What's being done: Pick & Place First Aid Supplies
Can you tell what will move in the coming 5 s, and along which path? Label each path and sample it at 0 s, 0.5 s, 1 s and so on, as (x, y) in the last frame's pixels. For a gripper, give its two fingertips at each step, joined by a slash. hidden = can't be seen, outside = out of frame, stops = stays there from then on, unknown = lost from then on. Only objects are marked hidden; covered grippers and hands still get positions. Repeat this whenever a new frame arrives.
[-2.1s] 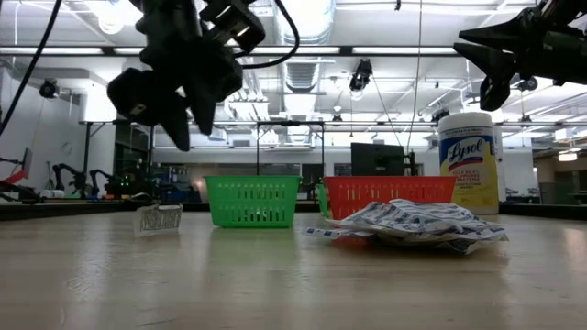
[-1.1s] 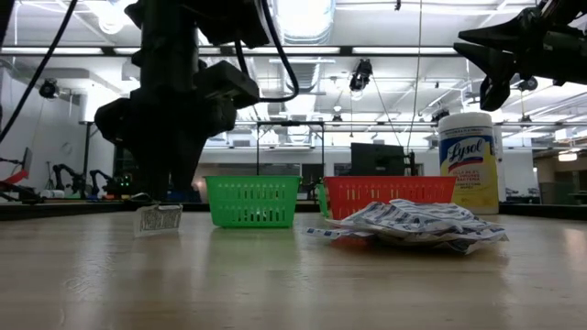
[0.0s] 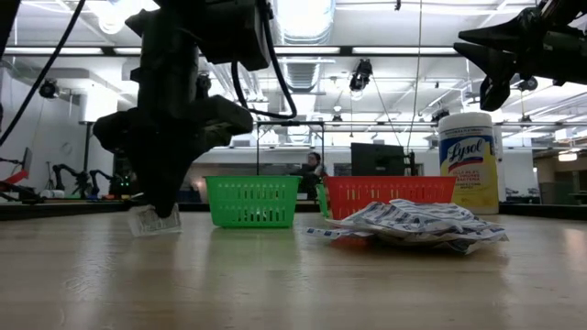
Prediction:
small white printed packet: (155, 220) (168, 154) (263, 98) (267, 130) (256, 180) (252, 194) (251, 210) stops
robot's left gripper: (163, 214)/(164, 214) (181, 150)/(181, 150) (274, 71)/(274, 71) (265, 139)/(265, 139) (261, 174)/(261, 174) (258, 187)/(258, 187) (253, 190)/(262, 188) (250, 125)/(265, 116) (187, 45)/(202, 26) (47, 49)/(68, 35) outside

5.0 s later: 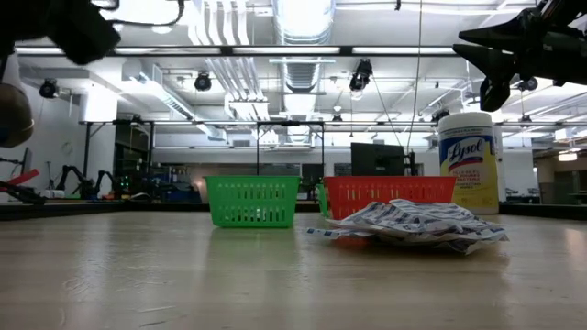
small white packet: hidden hidden hidden hidden hidden hidden hidden hidden (232, 80) (269, 118) (274, 152)
robot's left gripper: outside outside outside outside outside outside outside (196, 43)/(196, 43) (238, 67)/(238, 67) (274, 107)/(274, 107) (278, 149)/(278, 149)

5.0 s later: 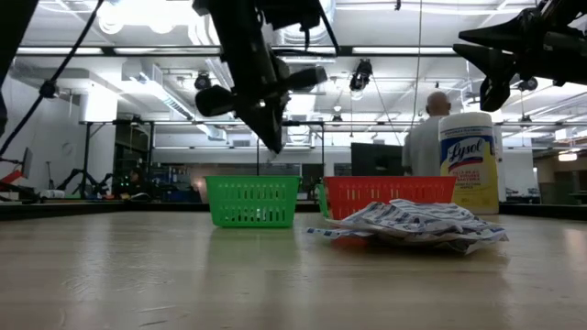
small white packet: (274, 152) (253, 187) (249, 202) (250, 208) (251, 213) stops
robot's left gripper: (278, 149)/(278, 149) (259, 178)/(259, 178) (254, 189)/(254, 189) (253, 188)/(260, 188) (260, 123)/(272, 118) (218, 52)/(228, 42) (175, 27)/(187, 11) (87, 69)/(102, 58) (24, 114)/(34, 107) outside outside
robot's right gripper: (455, 39)/(451, 48) (455, 39)/(451, 48) (455, 39)/(451, 48) (455, 39)/(451, 48) (455, 40)/(452, 48) (452, 61)/(449, 69) (452, 88)/(449, 93) (465, 115)/(462, 120) (461, 123)/(459, 127) stops

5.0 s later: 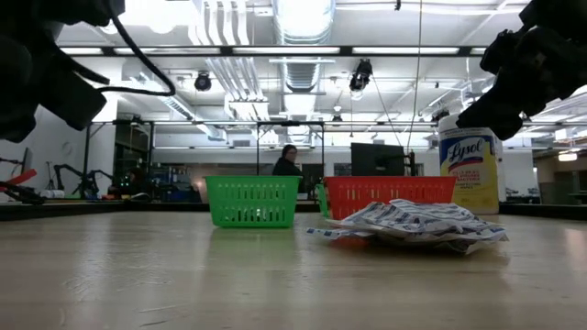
flat white packet: hidden hidden hidden hidden hidden (71, 169) (203, 114) (252, 116) (257, 142) (260, 171) (260, 177)
robot's left gripper: outside outside outside outside outside (56, 166)/(56, 166) (207, 106)/(207, 106) (243, 112)/(243, 112) (247, 142)/(247, 142) (251, 168)/(251, 168) (250, 178)/(250, 178)

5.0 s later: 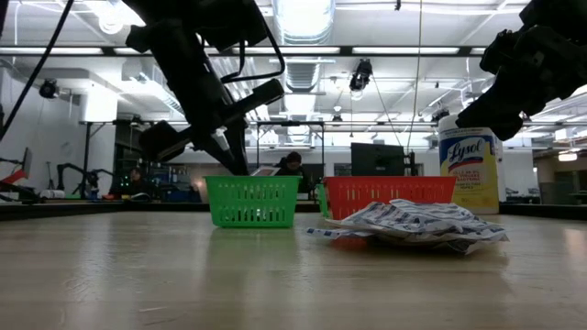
flat white packet: (260, 177) (262, 201) (262, 211) stops
robot's left gripper: (250, 178)/(250, 178) (247, 179)/(252, 177) (241, 129)/(253, 117) (101, 51)/(110, 25) outside outside outside outside outside outside outside

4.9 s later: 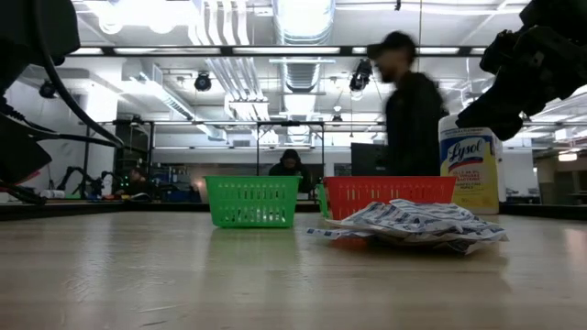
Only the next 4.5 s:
flat white packet: hidden hidden (86, 169) (231, 104) (259, 91) (268, 92) (267, 110) (266, 128) (258, 168) (255, 180)
robot's left gripper: outside outside (72, 172)/(72, 172) (231, 103)/(231, 103) (265, 88)/(265, 88) (262, 93)/(262, 93) (261, 96)/(261, 96) (250, 125)/(250, 125) (246, 174)/(246, 174) (246, 181)/(246, 181)

